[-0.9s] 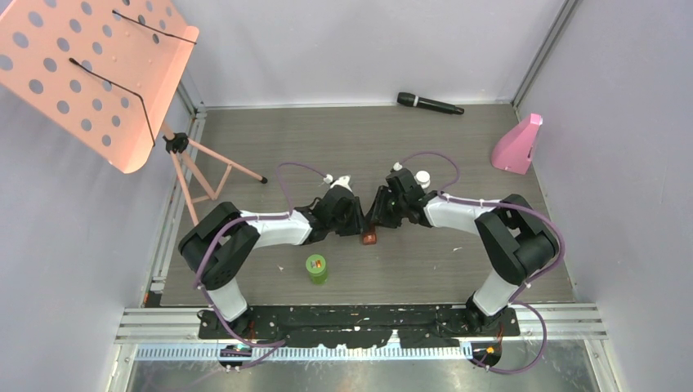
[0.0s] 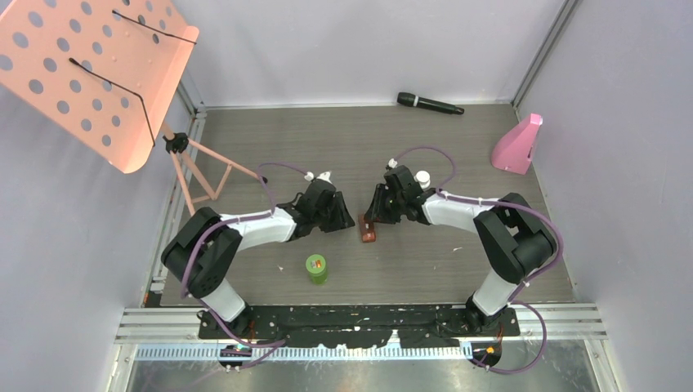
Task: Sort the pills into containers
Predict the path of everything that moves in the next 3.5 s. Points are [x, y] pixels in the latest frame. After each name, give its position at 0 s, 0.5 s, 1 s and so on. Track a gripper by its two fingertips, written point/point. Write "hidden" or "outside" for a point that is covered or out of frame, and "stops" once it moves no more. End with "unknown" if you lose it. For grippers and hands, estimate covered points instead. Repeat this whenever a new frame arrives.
robot's left gripper: [346, 224]/[354, 223] [352, 221]/[358, 219] [351, 221]/[360, 217] [354, 218]/[359, 215] [355, 214]/[356, 213] [349, 199]/[362, 193] [287, 177]/[320, 173] [221, 183]/[259, 179]
robot's right gripper: [367, 219]/[374, 220] [367, 218]/[372, 219] [367, 218]/[371, 219] [366, 217]/[370, 218] [367, 216]/[370, 217] [371, 209]/[378, 210] [408, 156]/[428, 159] [517, 145]/[557, 163]

